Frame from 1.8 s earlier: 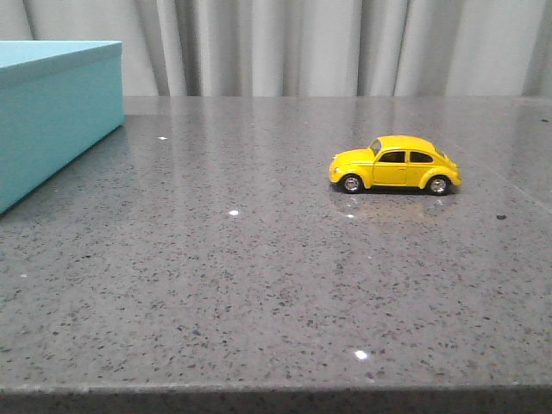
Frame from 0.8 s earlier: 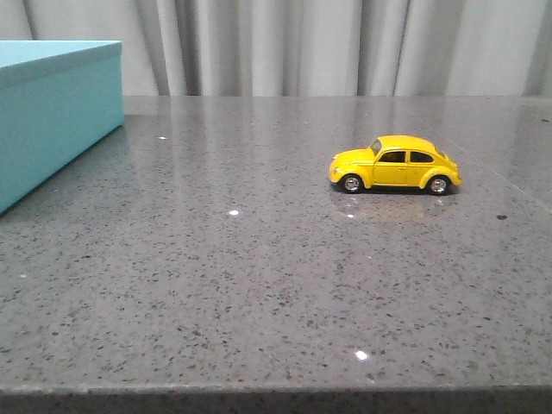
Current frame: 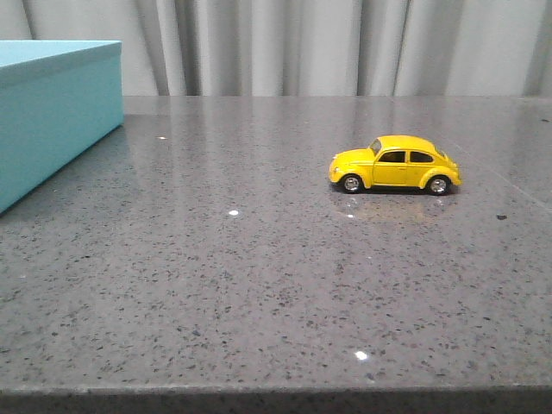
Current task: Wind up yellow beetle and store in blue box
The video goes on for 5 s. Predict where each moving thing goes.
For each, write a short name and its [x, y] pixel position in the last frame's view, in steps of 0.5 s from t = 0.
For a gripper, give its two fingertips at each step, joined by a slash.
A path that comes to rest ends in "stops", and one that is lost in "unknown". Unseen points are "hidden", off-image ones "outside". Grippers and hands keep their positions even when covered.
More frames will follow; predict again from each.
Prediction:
yellow toy beetle car: [395, 166] [395, 166] [395, 166] [395, 166] [395, 166] [395, 166] [395, 166] [385, 166] [428, 166] [485, 166] [428, 165]
robot's right gripper: outside outside outside outside outside [444, 7]/[498, 23] [352, 90]/[405, 102] [351, 130]/[403, 139] [373, 140]/[427, 144] [448, 137]/[505, 133] [475, 9]/[538, 11]

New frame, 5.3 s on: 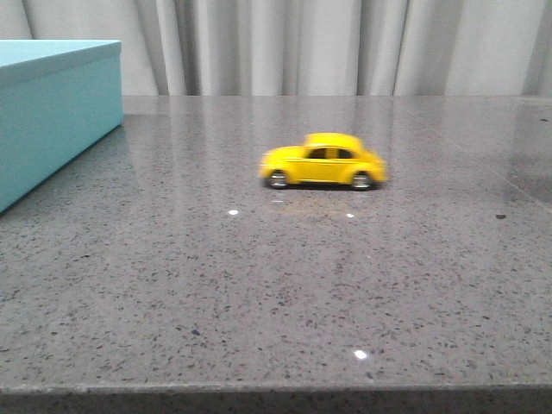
yellow toy beetle car: [323, 162] [125, 157] [124, 157] [123, 157] [122, 157] [122, 158] [130, 130] [150, 62] hidden hidden hidden
robot's left gripper: outside outside outside [107, 33]/[119, 65] [144, 98]/[146, 132] [147, 132]/[147, 166] [146, 136]/[145, 155] [162, 22]/[171, 38] outside outside outside

